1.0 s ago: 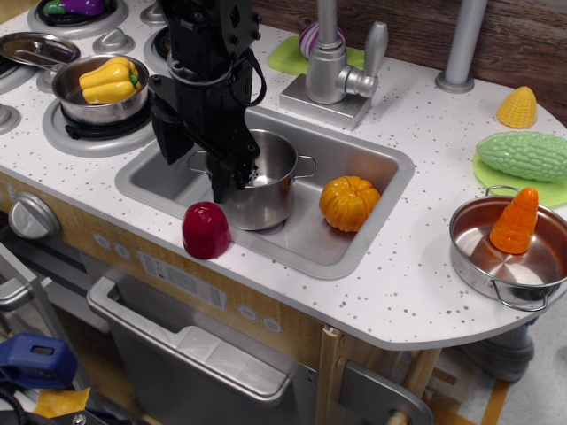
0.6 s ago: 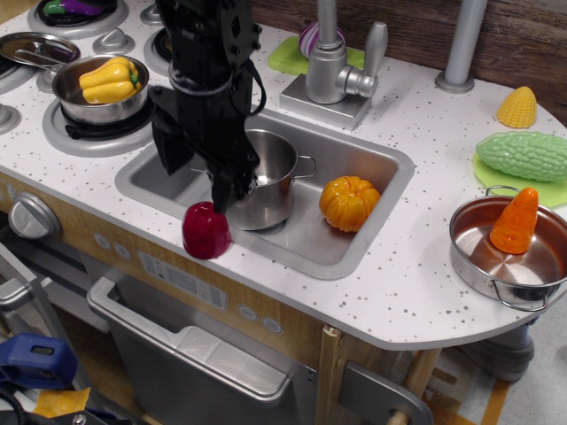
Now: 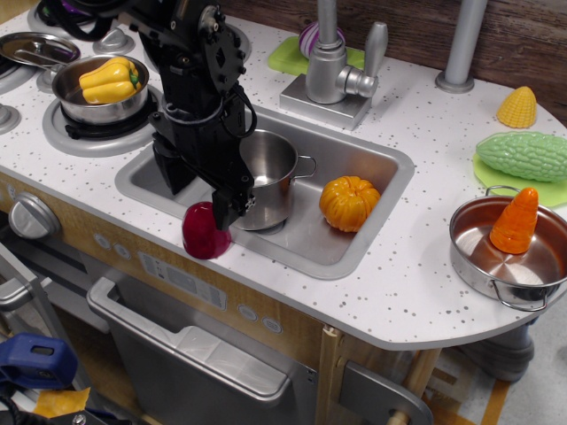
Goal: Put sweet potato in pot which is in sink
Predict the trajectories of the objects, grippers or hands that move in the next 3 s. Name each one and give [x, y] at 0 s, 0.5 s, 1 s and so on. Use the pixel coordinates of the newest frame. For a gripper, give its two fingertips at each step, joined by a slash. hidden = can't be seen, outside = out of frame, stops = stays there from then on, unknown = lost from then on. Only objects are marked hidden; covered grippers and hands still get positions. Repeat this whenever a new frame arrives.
dark red toy sweet potato: [206, 230] [206, 230] [204, 229] [210, 197] [221, 143] [241, 139] [249, 173]
black robot gripper: [174, 194]/[220, 229] [174, 208]/[219, 240] [176, 232]/[217, 258] [187, 201]/[221, 224] [204, 147]/[229, 169] [224, 140]/[244, 160] [229, 148]/[245, 168]

